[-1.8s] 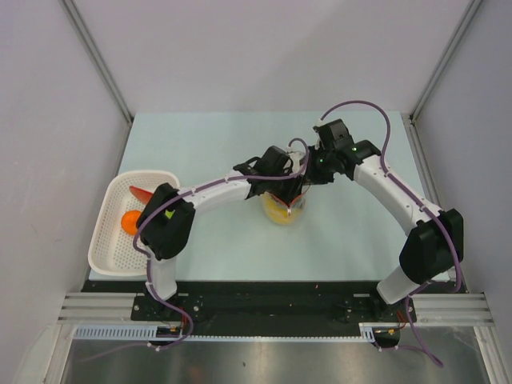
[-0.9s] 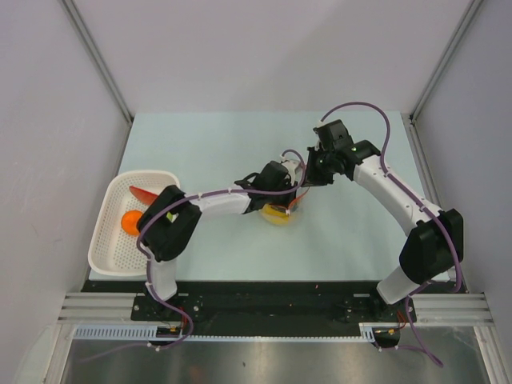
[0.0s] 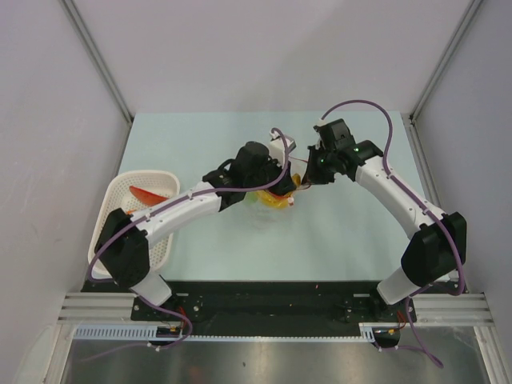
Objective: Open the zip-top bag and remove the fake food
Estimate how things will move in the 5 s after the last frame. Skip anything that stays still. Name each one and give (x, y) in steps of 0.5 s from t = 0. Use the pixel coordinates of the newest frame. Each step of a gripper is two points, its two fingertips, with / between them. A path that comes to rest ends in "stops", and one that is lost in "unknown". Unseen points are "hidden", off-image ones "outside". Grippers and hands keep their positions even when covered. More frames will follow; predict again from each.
clear zip-top bag with red zipper: (278, 194) (270, 183) (275, 181) (271, 178) (284, 178) (291, 175) (291, 174) (290, 174) (289, 174) (287, 175) (284, 178)
yellow banana bunch: (277, 194) (270, 172) (285, 170) (286, 160) (291, 145) (275, 132) (198, 180) (152, 228) (147, 243) stops
green ridged starfruit: (253, 194) hidden (263, 180) (256, 175) (280, 179) (291, 181) (291, 181) (291, 181) (291, 182) (289, 183) (286, 184)
robot's left gripper: (293, 185)/(295, 186) (282, 160)/(284, 160) (293, 162)/(294, 162) (295, 149)/(296, 149) (298, 131)/(298, 130) (282, 112)/(282, 111) (193, 144)/(195, 143) (147, 215)/(149, 214) (156, 224)/(158, 223) (146, 219)/(159, 206) (252, 149)/(259, 148)
robot's right gripper: (304, 182)/(304, 182) (294, 180)/(294, 180) (301, 174)/(301, 174) (299, 176)/(299, 176) (304, 171)/(304, 171) (314, 175)/(314, 175) (313, 176)/(313, 176) (309, 178)/(309, 178) (308, 177)/(308, 177) (305, 179)/(305, 179) (296, 181)/(296, 181)

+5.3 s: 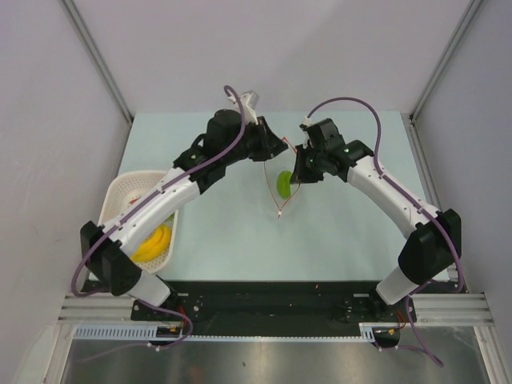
clear zip-top bag with red zipper: (282, 179) (284, 180) (284, 181) (285, 184) (287, 189) (285, 190) (286, 192) (291, 195) (297, 196) (297, 198) (290, 203)
green ridged starfruit: (285, 184) (284, 185) (284, 186) (285, 187) (289, 190) (290, 190) (292, 192) (295, 195) (298, 193) (297, 187) (289, 193)
robot's left gripper: (284, 146)/(287, 146) (286, 167)/(287, 167) (286, 168)/(287, 168) (283, 176)/(288, 175) (285, 186)/(299, 185) (283, 187)/(298, 188) (277, 189)/(293, 190) (280, 192)/(298, 193) (290, 197)/(307, 198) (296, 198)/(296, 198) (277, 193)/(289, 194)
robot's right gripper: (292, 181)/(292, 181) (291, 180)/(291, 180) (288, 182)/(288, 182) (293, 180)/(293, 180) (303, 180)/(303, 180) (307, 182)/(307, 182) (298, 185)/(298, 185) (303, 186)/(303, 186) (307, 187)/(307, 187) (309, 187)/(309, 187) (294, 191)/(294, 191)

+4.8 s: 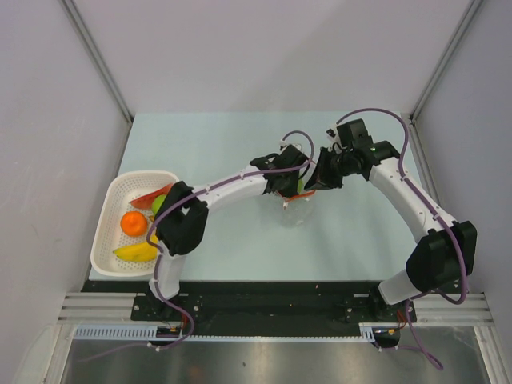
clear zip-top bag with red zipper: (297, 198) (281, 208) (285, 206) (284, 206) (285, 206) (285, 204) (282, 206) (285, 216) (287, 220) (289, 217) (287, 213)
green ridged starfruit: (296, 186) (281, 203) (285, 201) (287, 199) (288, 198) (286, 200) (286, 202) (288, 213) (290, 217) (290, 212) (290, 200)
robot's left gripper: (289, 194)/(294, 195) (272, 193)/(290, 196) (278, 194)/(297, 197) (288, 195)/(293, 196) (287, 196)/(289, 196) (285, 198)/(285, 198) (279, 198)/(290, 200) (273, 203)/(291, 207) (280, 213)/(299, 218) (286, 210)/(294, 212) (284, 207)/(294, 210)
robot's right gripper: (305, 188)/(305, 188) (291, 192)/(291, 192) (297, 190)/(297, 190) (299, 191)/(299, 191) (297, 192)/(297, 192) (295, 195)/(295, 195) (293, 194)/(293, 194) (290, 197)/(290, 197) (299, 203)/(299, 203) (304, 205)/(304, 205) (306, 204)/(306, 204)

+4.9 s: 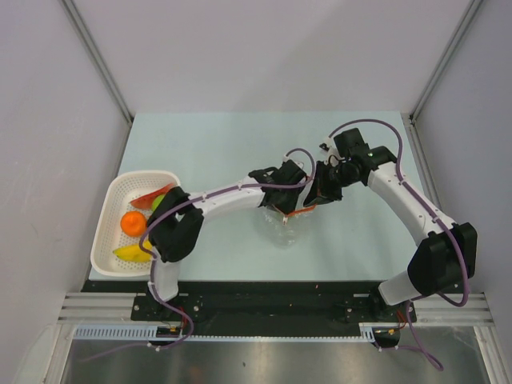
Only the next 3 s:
clear zip-top bag with red zipper: (288, 214) (282, 208) (289, 191) (297, 180) (300, 176) (314, 171) (335, 168)
green ridged starfruit: (289, 202) (294, 192) (296, 191) (211, 201) (144, 215) (147, 226) (149, 229)
robot's left gripper: (282, 210)/(291, 213) (289, 196)/(299, 198) (294, 198)/(300, 198) (204, 185)/(214, 181) (136, 222)/(143, 213) (133, 232)/(150, 212) (166, 201)/(191, 187)
robot's right gripper: (305, 204)/(305, 204) (305, 207)/(305, 207) (316, 194)/(316, 194) (325, 182)/(325, 182) (321, 182)/(321, 182) (336, 178)/(336, 178) (336, 160)/(344, 159)

